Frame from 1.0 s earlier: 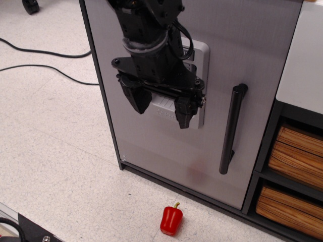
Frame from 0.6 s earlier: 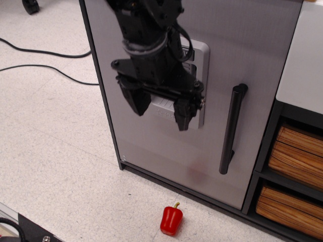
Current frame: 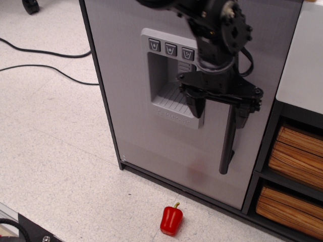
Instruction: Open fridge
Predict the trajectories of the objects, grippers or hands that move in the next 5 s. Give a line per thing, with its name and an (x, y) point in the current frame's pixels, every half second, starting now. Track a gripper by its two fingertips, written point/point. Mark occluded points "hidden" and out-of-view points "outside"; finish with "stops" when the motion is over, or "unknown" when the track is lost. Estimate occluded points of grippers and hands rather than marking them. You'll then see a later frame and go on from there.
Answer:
grey toy fridge door with black handle: (188, 92) (188, 92) (188, 92) (188, 93) (187, 94) (180, 101) (176, 106) stops
black robot gripper: (198, 118)/(240, 128) (214, 114)/(254, 124) (219, 111)/(257, 120) (225, 110)/(245, 115) (224, 112)/(239, 117) (198, 128)/(220, 136) (172, 135)/(205, 147) (223, 166)/(264, 188) (281, 176)/(321, 200) (284, 160)/(317, 185) (250, 153)/(285, 180)

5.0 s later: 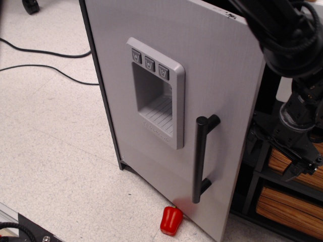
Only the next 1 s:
grey toy fridge door with black handle: (175, 107) (156, 113) (133, 121)
black robot gripper: (250, 153)/(285, 180) (211, 156)/(241, 183) (166, 151)/(190, 175)

